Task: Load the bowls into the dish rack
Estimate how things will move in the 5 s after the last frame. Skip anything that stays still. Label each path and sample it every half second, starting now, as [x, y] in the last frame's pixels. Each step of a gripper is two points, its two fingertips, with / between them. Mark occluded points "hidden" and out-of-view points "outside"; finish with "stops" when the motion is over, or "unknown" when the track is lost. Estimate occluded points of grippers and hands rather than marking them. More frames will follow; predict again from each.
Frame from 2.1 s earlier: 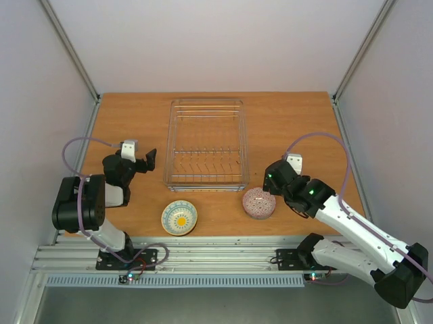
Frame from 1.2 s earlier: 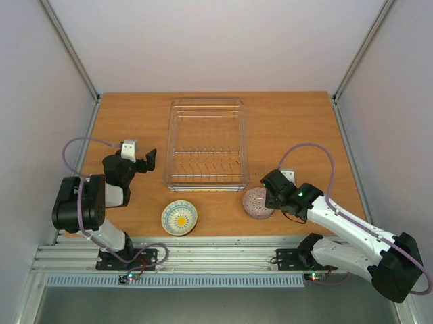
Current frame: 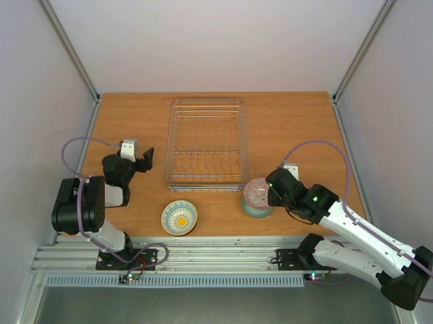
white dotted bowl with pink patterned interior: [259, 194] [254, 184] [239, 172] [215, 162] [186, 163] [179, 166] [180, 167] [183, 170] stops
robot's left gripper: [136, 145]/[153, 148] [136, 144]/[153, 147] [133, 122]/[150, 129] [157, 142]/[165, 149] [168, 152]/[175, 158] [172, 159]/[172, 159] [174, 160]/[174, 160] [180, 161]/[180, 162] stops
robot's right gripper: [276, 190]/[276, 189] [276, 177]/[276, 177] [254, 163]/[254, 163] [231, 152]/[231, 152] [196, 153]/[196, 152] [191, 152]/[192, 152] [190, 160]/[196, 145] [189, 177]/[202, 150] [189, 180]/[204, 157] [185, 179]/[198, 161] [182, 184]/[194, 165]

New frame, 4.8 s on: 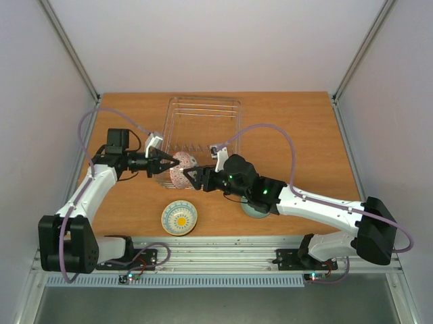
white dotted bowl with pink patterned interior: [183, 170] [182, 168] [182, 168] [198, 167] [215, 158] [220, 152] [220, 152] [217, 154] [212, 158] [209, 163] [209, 163]
wire dish rack: [201, 144] [201, 144] [201, 144] [201, 144] [201, 144] [201, 144] [200, 143] [198, 143] [194, 145] stops
robot's left gripper: [179, 161]/[179, 161] [177, 159]/[177, 159] [177, 159]/[177, 159] [173, 152]/[178, 162] [161, 145]/[172, 154] stops
robot's right gripper: [185, 179]/[196, 164] [183, 185]/[192, 169] [183, 184]/[193, 169] [195, 178]/[206, 162] [211, 165]/[218, 149] [221, 161]/[226, 146] [219, 163]/[224, 148] [218, 166]/[224, 145] [210, 174]/[218, 151] [207, 169]/[218, 145] [259, 187]/[277, 174]

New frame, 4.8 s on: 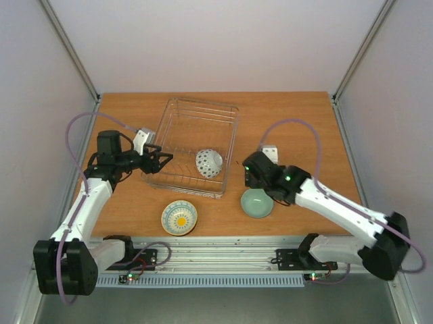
pale green bowl: [257, 203] [257, 203] [256, 203] [257, 203] [230, 190] [202, 177] [180, 168] [174, 167] stops
robot's left gripper: [161, 147]/[172, 155] [160, 146]/[171, 155] [160, 146]/[171, 155] [160, 147]/[171, 155] [165, 152]/[174, 159] [168, 154]/[175, 162] [170, 157]/[173, 160] [169, 158]/[170, 159] [171, 160]/[172, 161] [170, 159]/[171, 160] [169, 157]/[169, 158]
robot's right gripper: [252, 179]/[269, 163] [266, 202]/[281, 193] [265, 206]/[272, 202] [271, 201]/[272, 201] [256, 169]/[257, 169] [209, 154]/[210, 153] [190, 158]/[191, 157] [182, 160]/[187, 149] [182, 176]/[194, 152] [174, 177]/[191, 155] [169, 177]/[182, 159]

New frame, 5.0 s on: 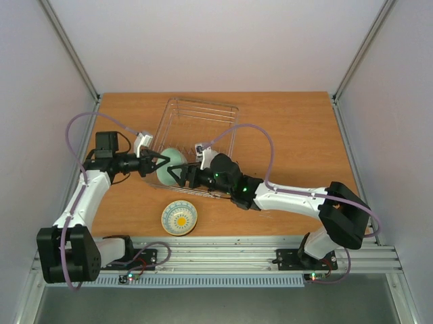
pale green bowl: [172, 167] [175, 169] [178, 161] [181, 151] [184, 149] [184, 150] [183, 152] [181, 155] [179, 159] [177, 164] [177, 166]
wire dish rack: [193, 147] [193, 147] [193, 147] [193, 147] [193, 147] [193, 147] [192, 147] [190, 148] [188, 149] [187, 153] [187, 154]
robot's left gripper: [169, 157]/[169, 158] [166, 154]/[169, 158] [144, 144]/[158, 149] [142, 145]/[156, 150] [143, 146]/[157, 150] [141, 145]/[156, 150] [138, 145]/[153, 149] [132, 143]/[148, 147] [132, 143]/[148, 146] [135, 143]/[151, 147] [137, 143]/[153, 147]
robot's right gripper: [169, 177]/[182, 159] [170, 177]/[180, 162] [172, 161]/[184, 145] [182, 158]/[186, 142] [184, 155]/[186, 140] [185, 158]/[186, 143] [184, 160]/[185, 144] [179, 171]/[182, 149] [179, 174]/[181, 152] [173, 180]/[176, 156] [173, 177]/[178, 152]

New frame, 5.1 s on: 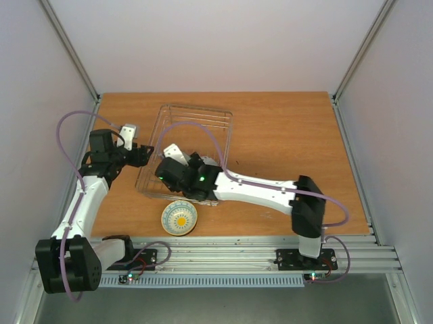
robot's left gripper: [138, 143]/[153, 147] [146, 144]/[160, 150] stops
robot's right gripper: [177, 177]/[183, 153] [196, 199]/[199, 187] [197, 205]/[199, 197] [194, 219]/[197, 204] [199, 216]/[201, 204] [200, 217]/[203, 205] [202, 211]/[205, 201] [198, 209]/[201, 199] [194, 212]/[196, 205] [190, 212]/[192, 205] [192, 210]/[193, 206]

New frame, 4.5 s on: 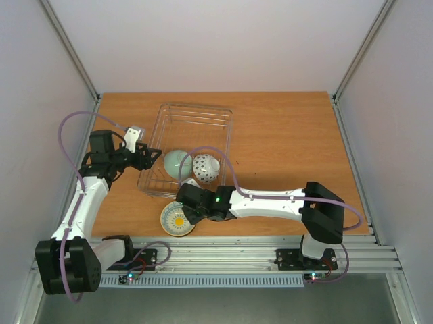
blue and yellow patterned bowl: [178, 219] [180, 217] [181, 216] [182, 212] [181, 206] [185, 179] [182, 172] [181, 173] [180, 174] [179, 176] [177, 177]
robot's left gripper: [147, 144]/[161, 151] [147, 144]/[161, 151] [147, 144]/[161, 151] [148, 144]/[161, 151] [158, 151]/[167, 160] [165, 159]/[170, 171] [159, 153]/[168, 163] [163, 155]/[169, 164] [169, 162]/[169, 163] [172, 166]/[172, 166] [171, 167]/[171, 167]
robot's right gripper: [190, 211]/[191, 205] [192, 210]/[193, 207] [191, 207]/[191, 207] [194, 200]/[194, 200] [192, 192]/[192, 192] [198, 168]/[198, 168] [195, 160]/[195, 160] [188, 159]/[188, 159] [185, 157]/[185, 157] [192, 167]/[202, 143] [191, 183]/[199, 159]

